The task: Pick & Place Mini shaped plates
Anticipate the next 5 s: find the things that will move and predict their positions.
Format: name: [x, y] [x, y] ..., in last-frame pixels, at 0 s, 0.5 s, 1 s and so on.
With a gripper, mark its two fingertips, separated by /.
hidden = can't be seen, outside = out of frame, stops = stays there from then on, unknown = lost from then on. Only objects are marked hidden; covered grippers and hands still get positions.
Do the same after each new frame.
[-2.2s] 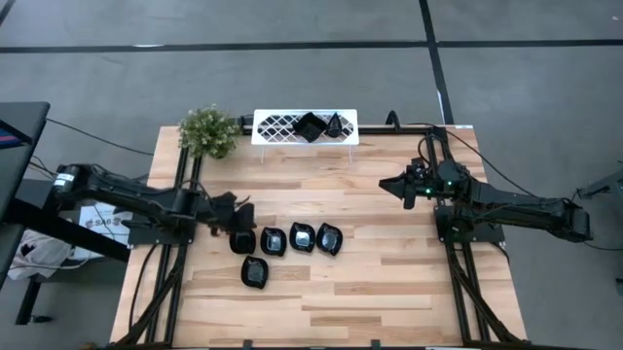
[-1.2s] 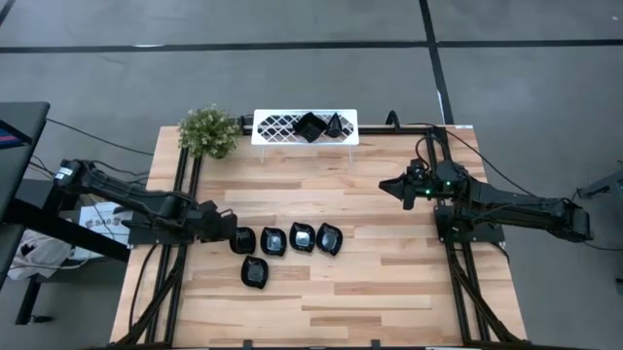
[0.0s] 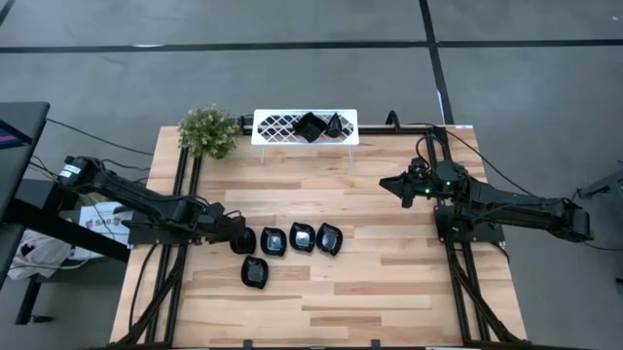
black leaf-shaped mini plate: [243, 240] [244, 240] [246, 239] [250, 203] [263, 153] [269, 132] [272, 122] [272, 123] stops
left gripper: [241, 238]/[232, 240] [237, 239]/[235, 240] [240, 237]/[237, 238] [243, 201]/[241, 203] [256, 151]/[254, 154] [262, 130]/[260, 133] [266, 119]/[264, 122] [266, 119]/[264, 122] [268, 120]/[263, 123] [270, 120]/[260, 124] [263, 115]/[255, 120]

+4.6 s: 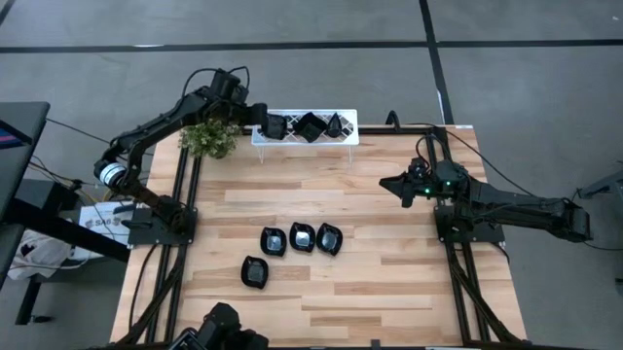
left gripper: [270, 120]/[260, 124] [262, 124]/[255, 128] [259, 169]/[253, 172] [256, 200]/[250, 203] [254, 230]/[246, 233] [251, 261]/[242, 263] [254, 262]/[245, 266] [253, 260]/[244, 265] [251, 259]/[241, 263] stops

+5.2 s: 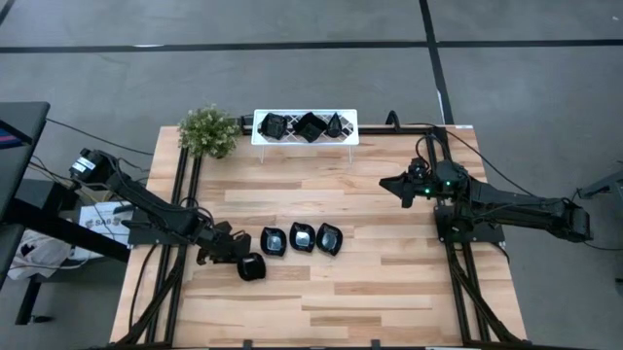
black leaf-shaped mini plate: [251, 266] [253, 264] [258, 246] [264, 219] [278, 170] [288, 131] [281, 125] [274, 120] [272, 118] [273, 121] [274, 127]
left gripper: [244, 260]/[241, 262] [246, 258]/[243, 260] [251, 240]/[249, 242] [257, 214]/[255, 217] [270, 165]/[268, 168] [279, 126]/[277, 129] [274, 122]/[272, 124] [269, 117]/[266, 120] [267, 115]/[264, 118] [269, 117]/[264, 121] [270, 118]/[262, 123]

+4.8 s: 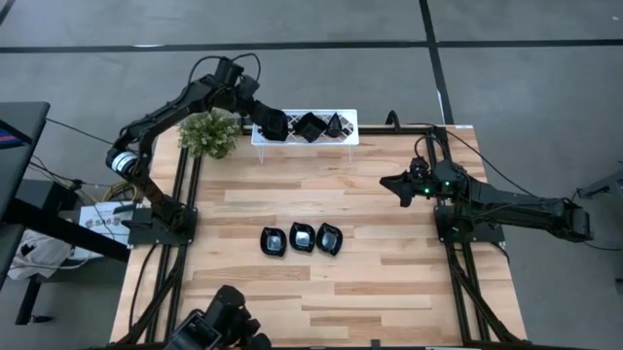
black leaf-shaped mini plate: [274, 241] [274, 241] [274, 241] [274, 241] [274, 241] [274, 241] [274, 241] [272, 240] [273, 241] [273, 234] [271, 206]
left gripper: [272, 120]/[264, 124] [267, 116]/[259, 121] [267, 143]/[260, 149] [260, 190]/[254, 193] [264, 222]/[257, 225] [268, 236]/[259, 239] [270, 238]/[262, 240] [267, 237]/[262, 239] [267, 238]/[263, 239] [266, 229]/[263, 231] [264, 199]/[261, 202]

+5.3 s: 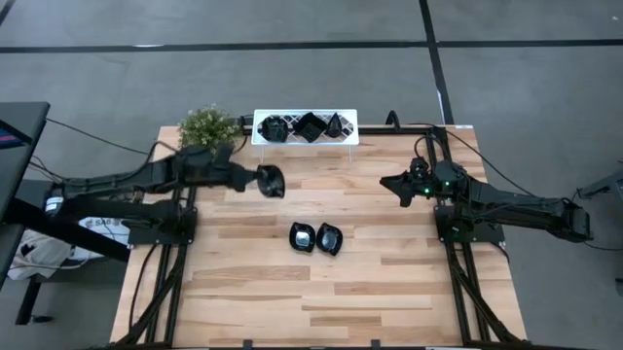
black leaf-shaped mini plate: [271, 181] [280, 138] [279, 122] [275, 123] [274, 124] [274, 127] stops
left gripper: [263, 174]/[261, 177] [272, 133]/[270, 136] [273, 118]/[270, 121] [269, 120]/[266, 122] [269, 120]/[264, 123] [273, 121]/[263, 124] [269, 120]/[260, 124] [257, 137]/[251, 142] [272, 193]/[266, 197] [290, 227]/[283, 230] [299, 235]/[291, 238]

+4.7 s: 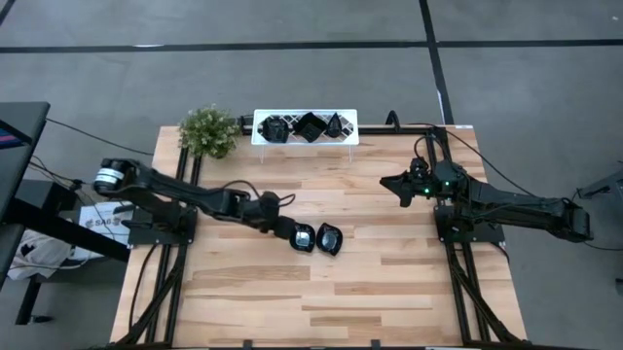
black leaf-shaped mini plate: [303, 237] [303, 237] [303, 237] [302, 237] [302, 237] [303, 236] [292, 214] [276, 173] [276, 132] [276, 120] [276, 126]
left gripper: [297, 235]/[289, 238] [301, 234]/[292, 238] [300, 230]/[290, 234] [296, 233]/[290, 236] [295, 234]/[292, 236] [296, 233]/[293, 235] [287, 206]/[284, 209] [269, 164]/[267, 167] [268, 125]/[266, 128] [270, 113]/[267, 116] [270, 120]/[268, 122]

